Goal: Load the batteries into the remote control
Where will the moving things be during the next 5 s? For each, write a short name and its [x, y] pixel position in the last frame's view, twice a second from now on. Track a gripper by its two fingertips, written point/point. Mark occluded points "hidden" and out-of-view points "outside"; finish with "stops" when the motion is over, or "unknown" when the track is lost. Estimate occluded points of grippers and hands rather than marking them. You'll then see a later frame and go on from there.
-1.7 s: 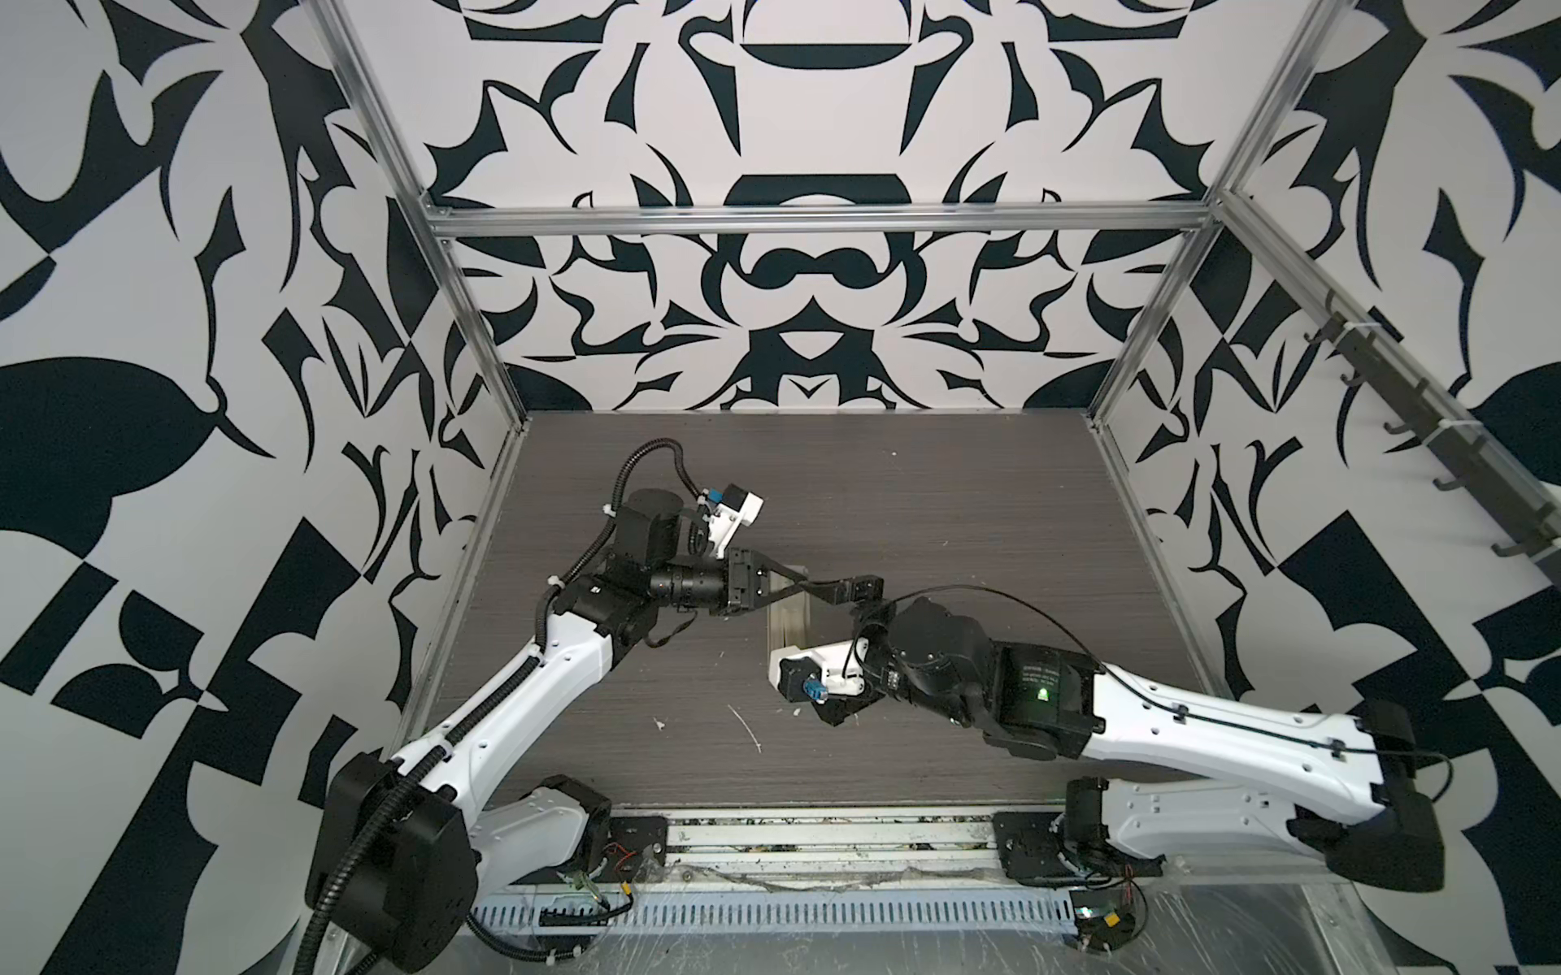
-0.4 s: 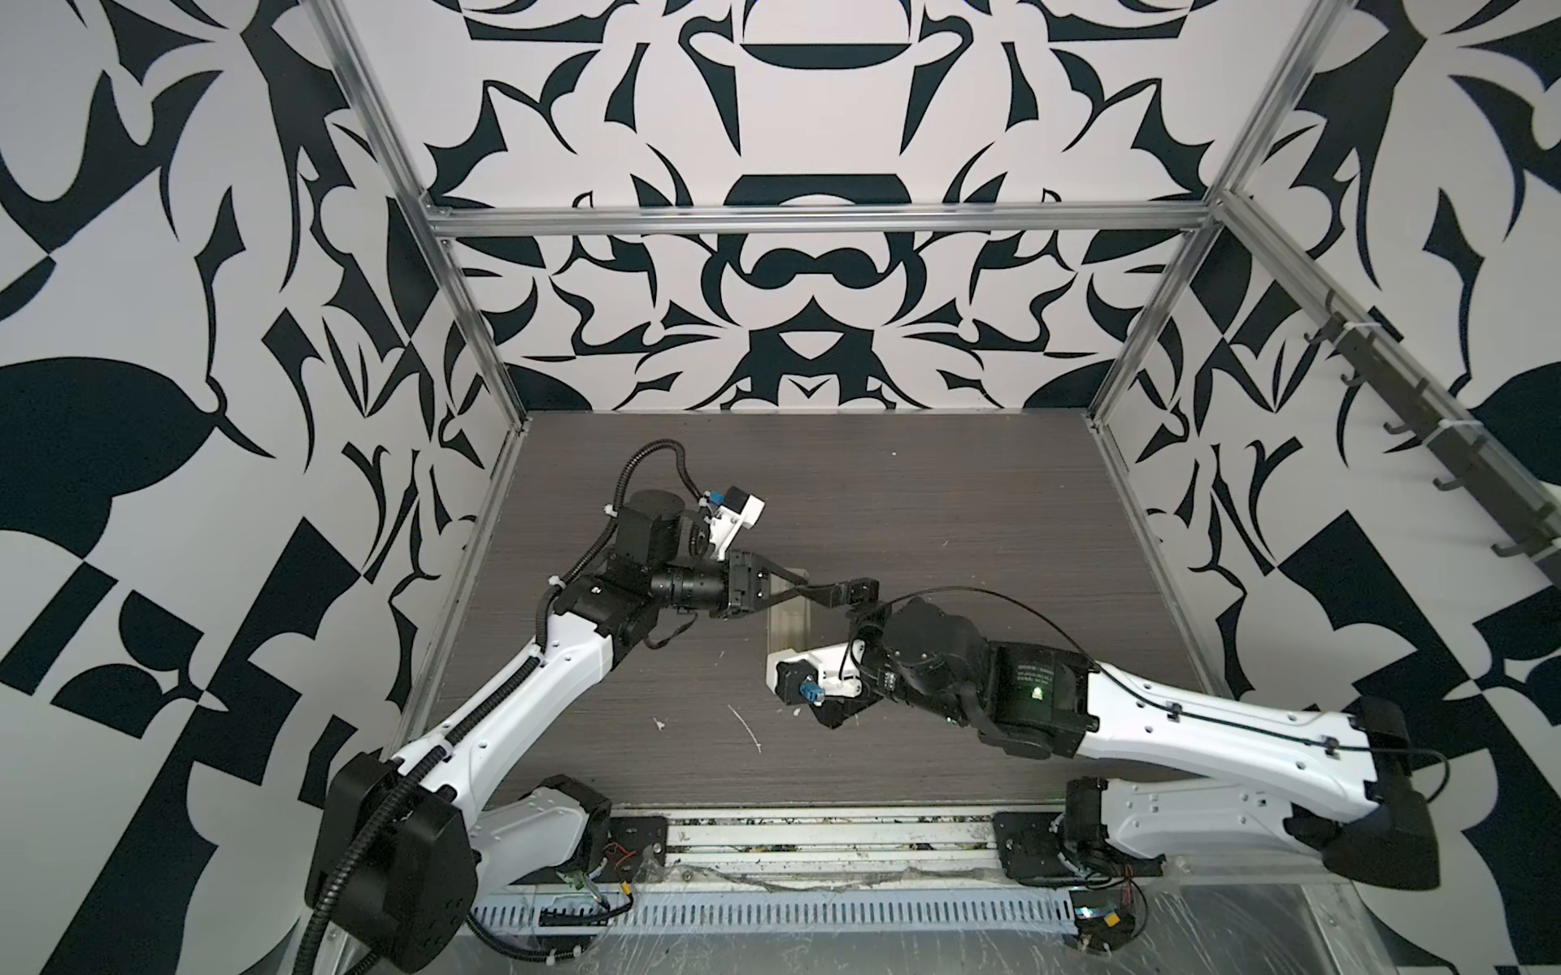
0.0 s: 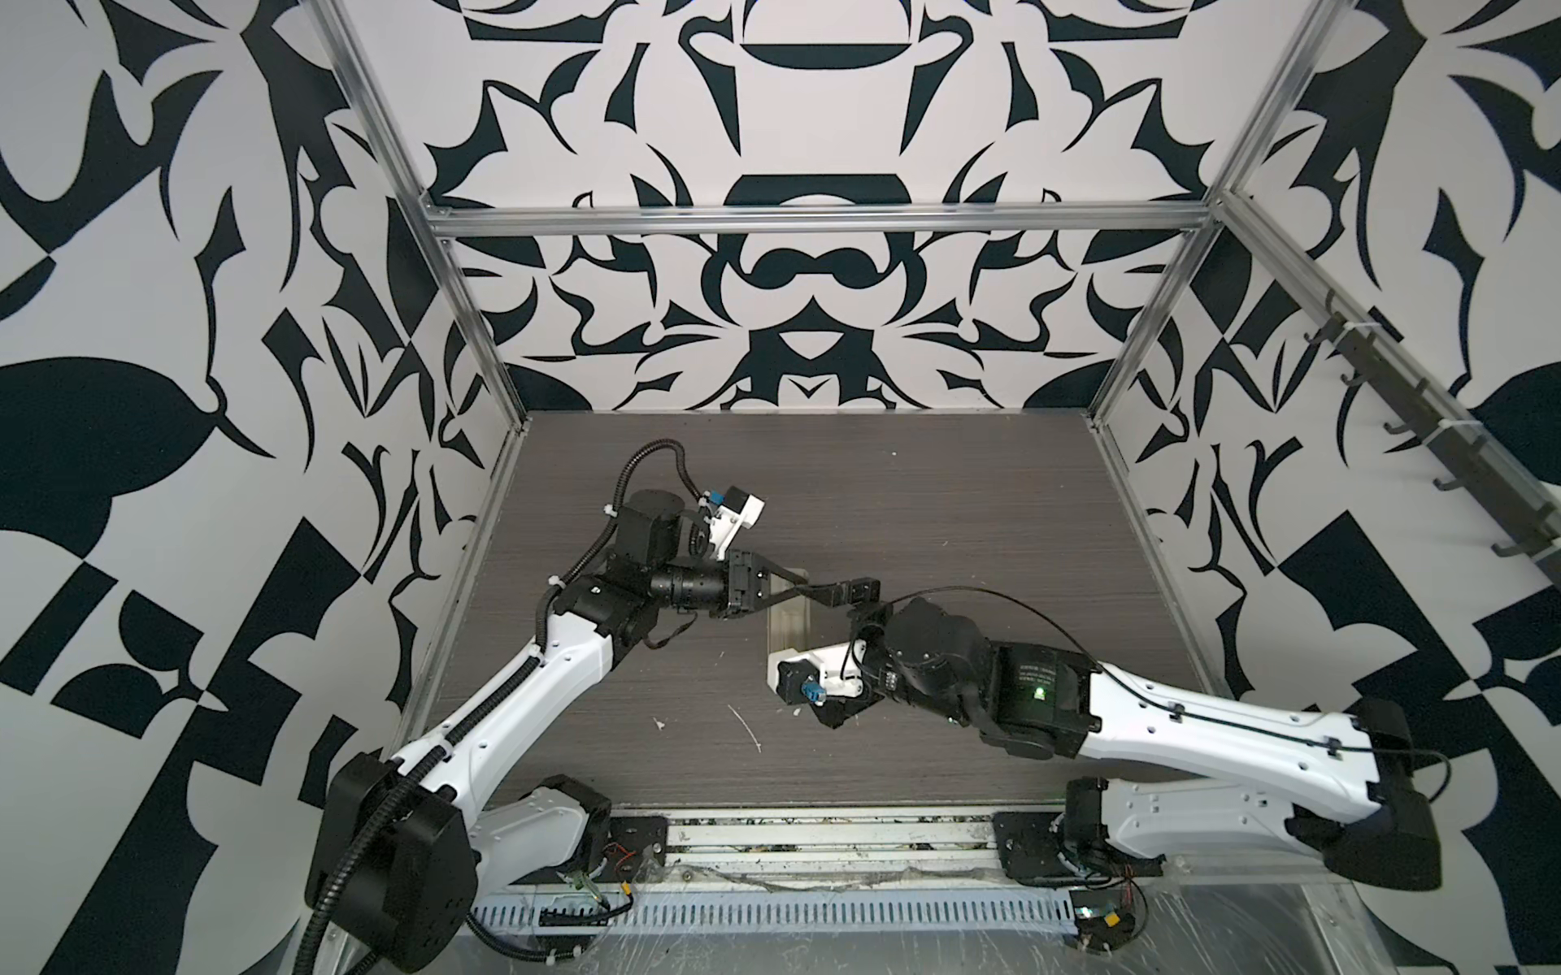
beige remote control: [788, 617] [788, 617] [780, 611] [767, 603] [750, 593] [734, 589] [724, 587] stops
beige battery cover: [790, 641] [790, 641] [784, 636] [775, 627] [760, 614] [746, 610] [736, 607] stops
robot's left gripper: [799, 590]/[805, 587] [799, 589]/[804, 587] [790, 580]/[796, 578] [772, 568]/[779, 565] [743, 542]/[753, 539] [722, 544]/[733, 539] stops
robot's right gripper: [792, 668]/[798, 588] [793, 668]/[798, 588] [793, 670]/[799, 589] [790, 624]/[822, 541] [808, 547]/[848, 509] [786, 562]/[819, 542] [778, 575]/[809, 564] [756, 589]/[785, 579] [740, 599]/[767, 591] [736, 604]/[761, 597] [728, 611]/[750, 604]

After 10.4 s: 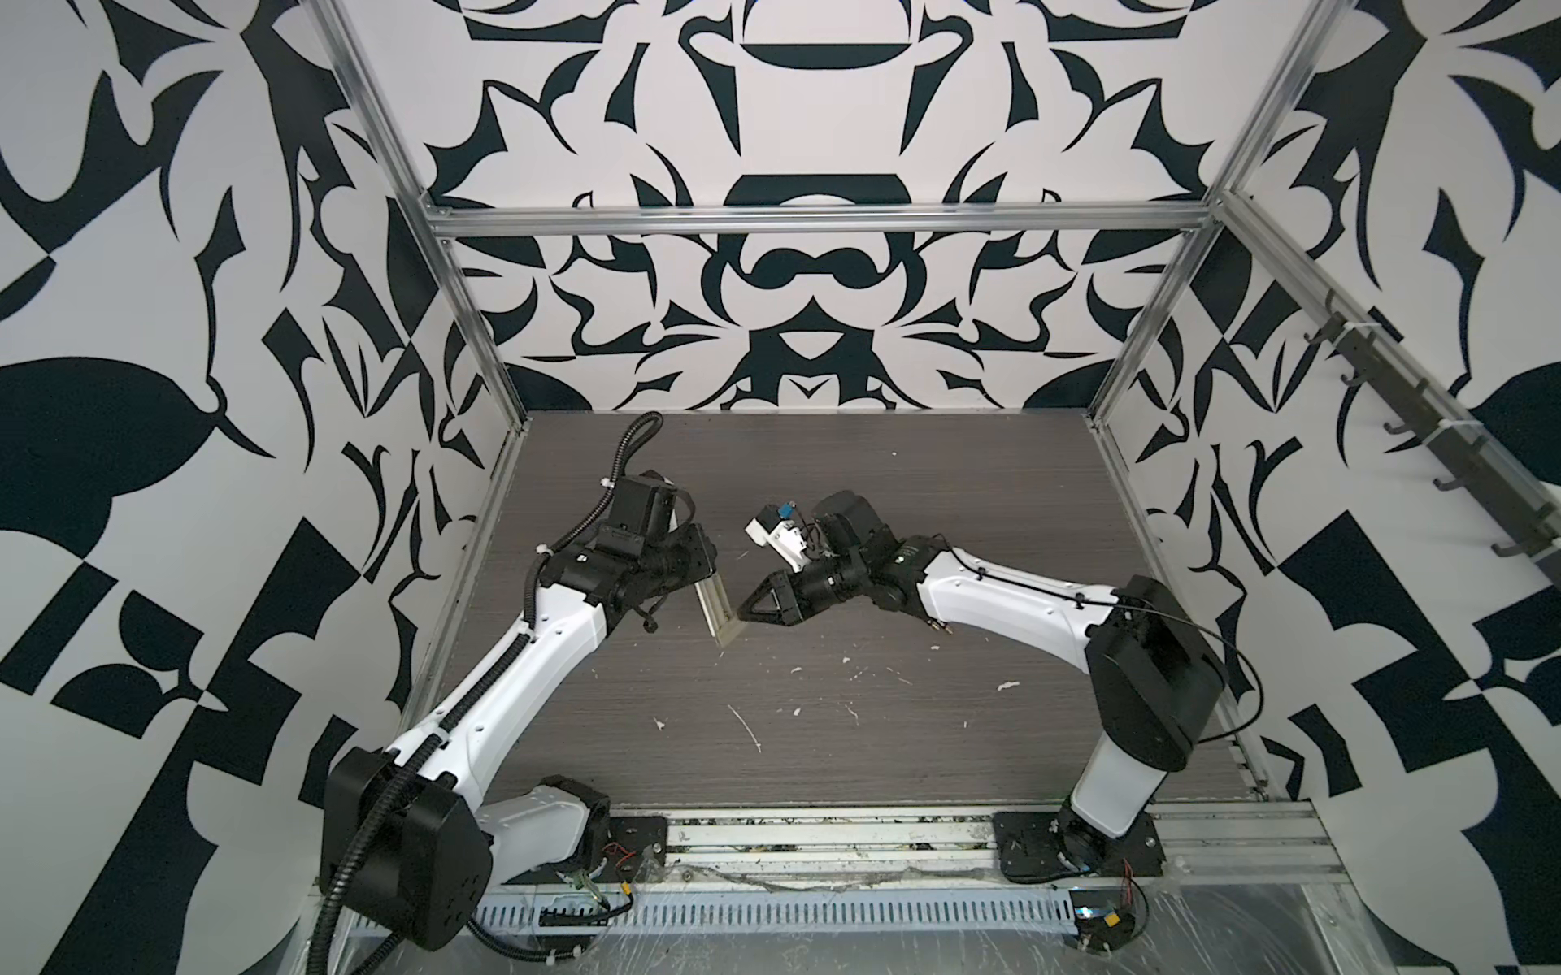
beige remote control: [707, 590] [705, 597] [707, 597] [714, 597] [724, 597] [732, 597] [740, 597] [743, 591] [749, 592] stops
beige battery cover: [729, 631] [788, 712] stops
robot's left gripper: [700, 556]/[713, 551] [696, 565]/[708, 560] [699, 565]/[711, 561] [708, 562]/[719, 558] [718, 564]/[729, 560] [728, 563]/[738, 559] [736, 560]/[746, 557] [740, 555]/[750, 552] [747, 556]/[757, 554] stops
robot's right gripper: [738, 616]/[743, 614] [757, 615]/[761, 613] [790, 604]/[797, 601] [837, 587]/[846, 583] [865, 586]/[880, 580] [896, 588]/[917, 581] [904, 602]/[933, 592] [916, 617]/[938, 608] stops

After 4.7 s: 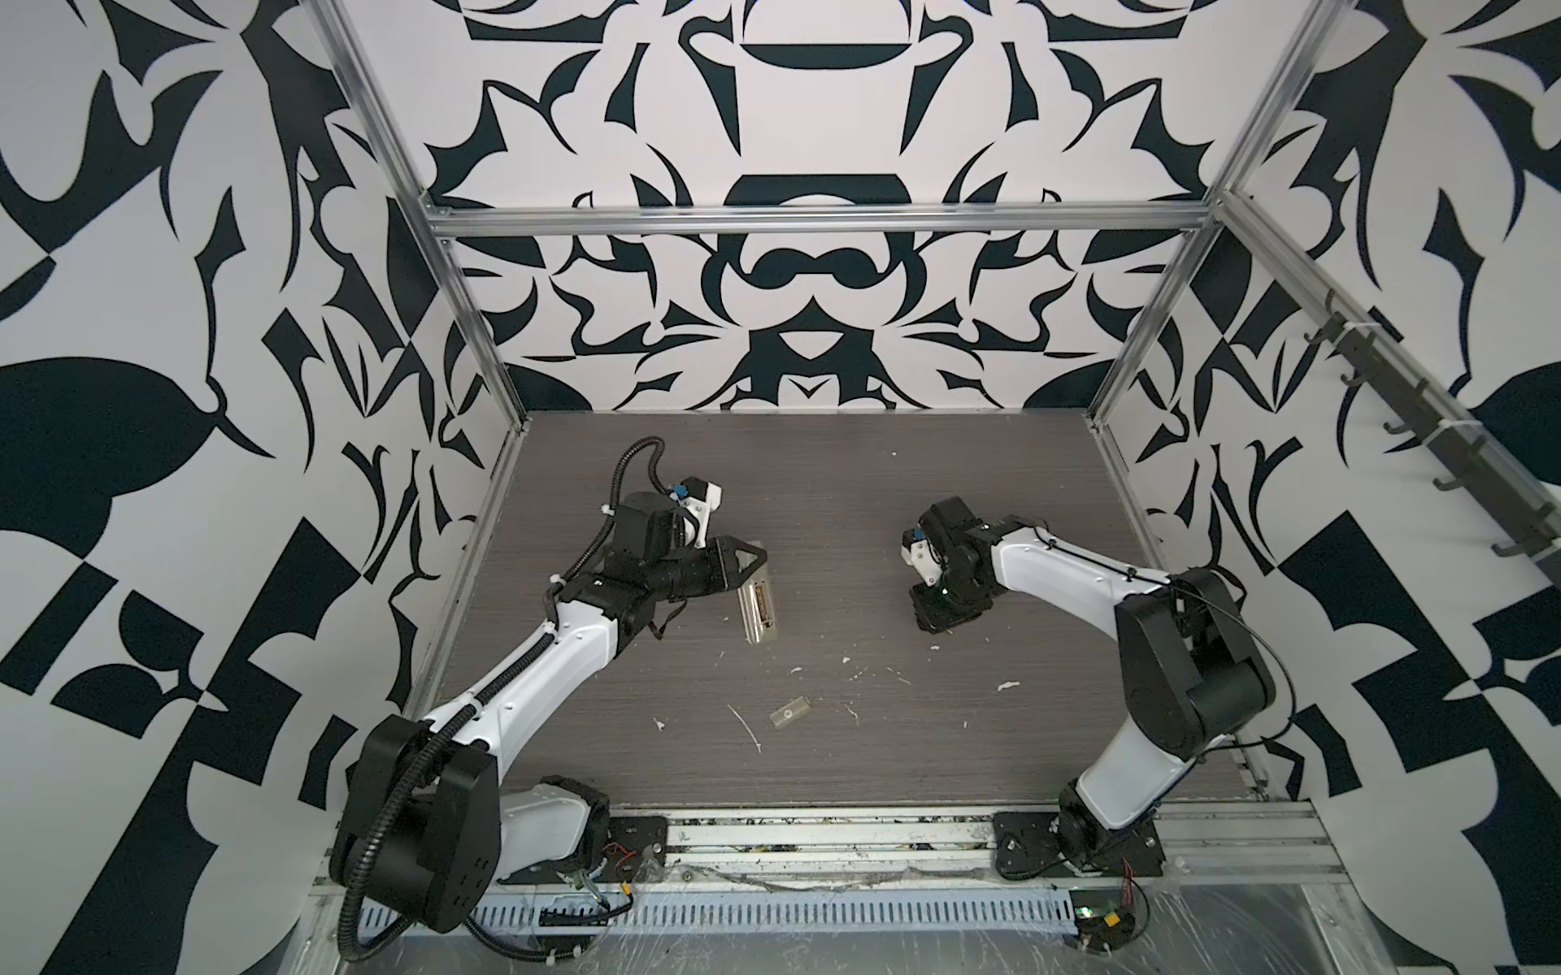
small black battery: hidden hidden [924, 617] [924, 617] [924, 617] [924, 617] hidden hidden hidden hidden [878, 634]
robot's right gripper: [920, 627]/[938, 620] [924, 624]/[941, 618] [910, 608]/[926, 602] [909, 615]/[925, 609] [909, 618]/[924, 612] [912, 619]/[922, 615] [898, 629]/[902, 626] [877, 638]/[880, 635] [870, 638]/[873, 635] [864, 643]/[878, 627] [854, 613]/[886, 594]

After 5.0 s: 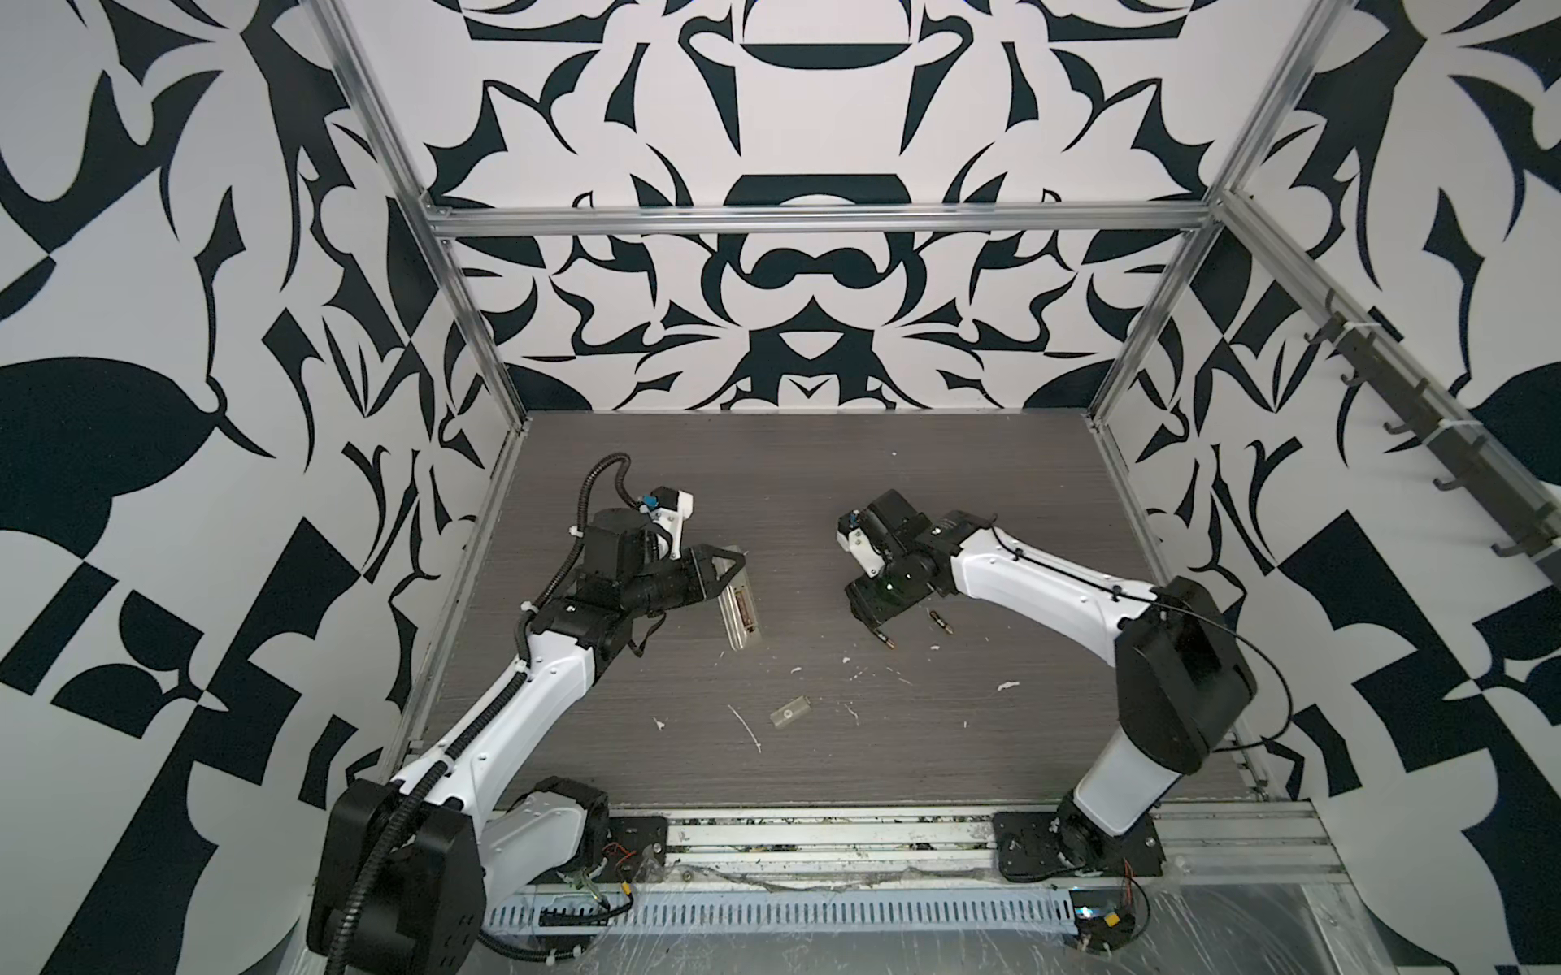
beige remote control: [737, 600] [714, 589] [703, 583] [700, 580] [700, 581] [705, 589] stops
robot's left gripper: [732, 562]/[741, 560] [705, 553]/[716, 552] [695, 544]/[706, 543] [692, 542]/[704, 541] [688, 541]/[700, 541] [702, 555]/[715, 556] stops
robot's right gripper: [854, 613]/[886, 595] [847, 611]/[888, 623] [870, 611]/[905, 642] [875, 616]/[902, 652] [869, 620]/[892, 655] stops

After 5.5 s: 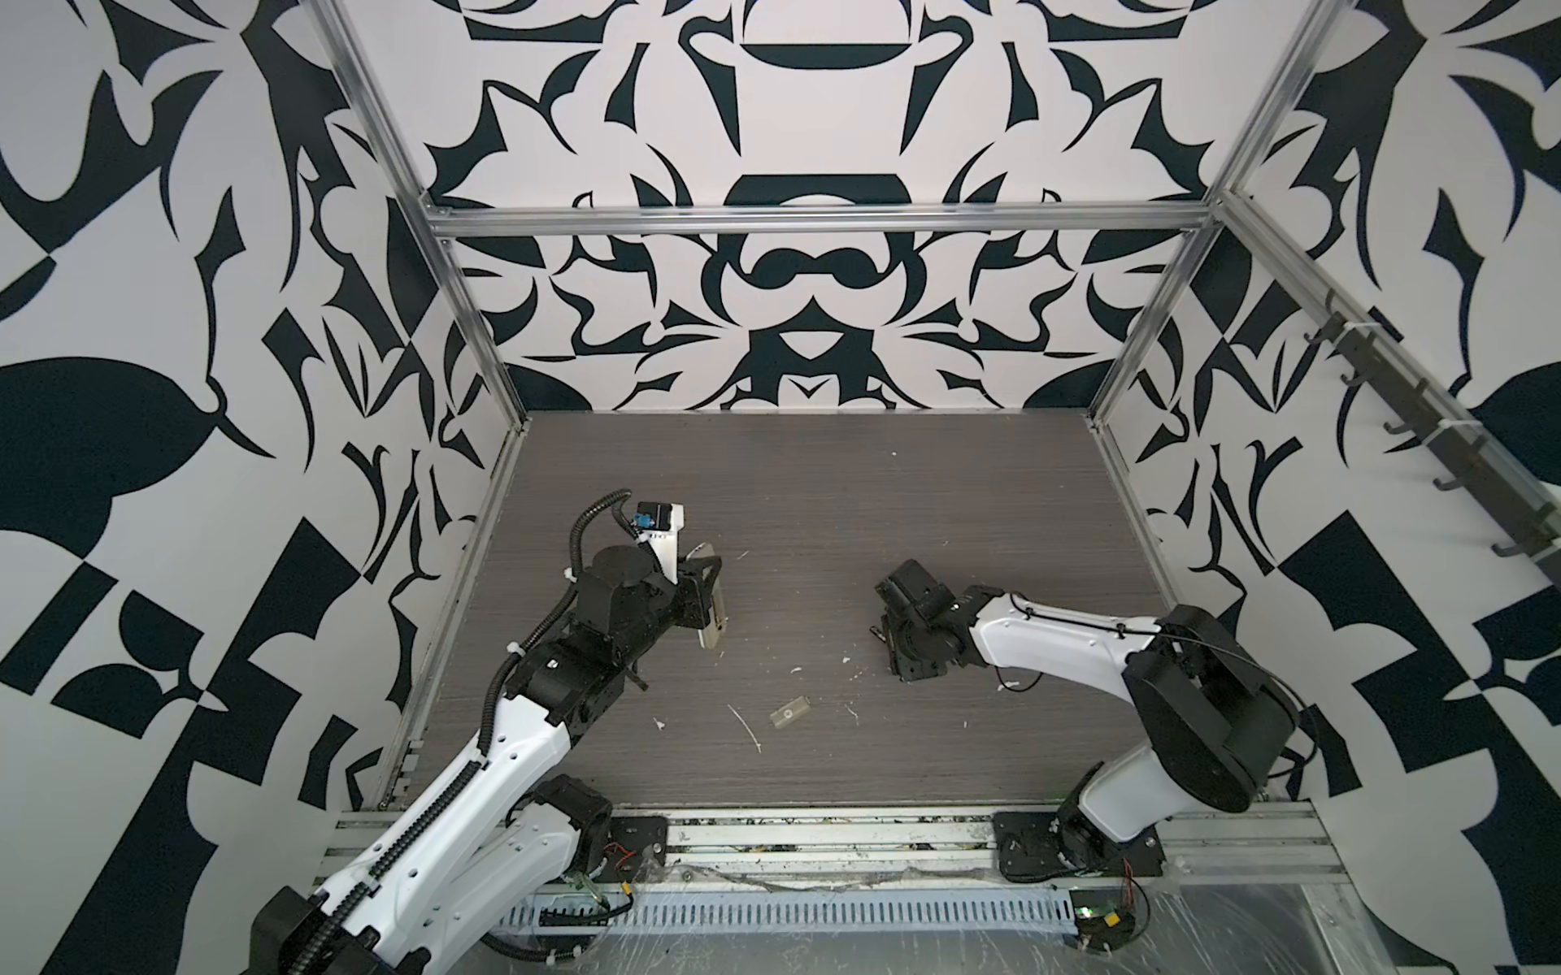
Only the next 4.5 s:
robot's right gripper: [893, 634]/[898, 658] [909, 631]/[920, 666] [866, 568]/[902, 575] [872, 588]/[907, 565] [868, 629]/[885, 598] [873, 634]/[882, 603] [873, 643]/[880, 614] [879, 646]/[883, 623] stops

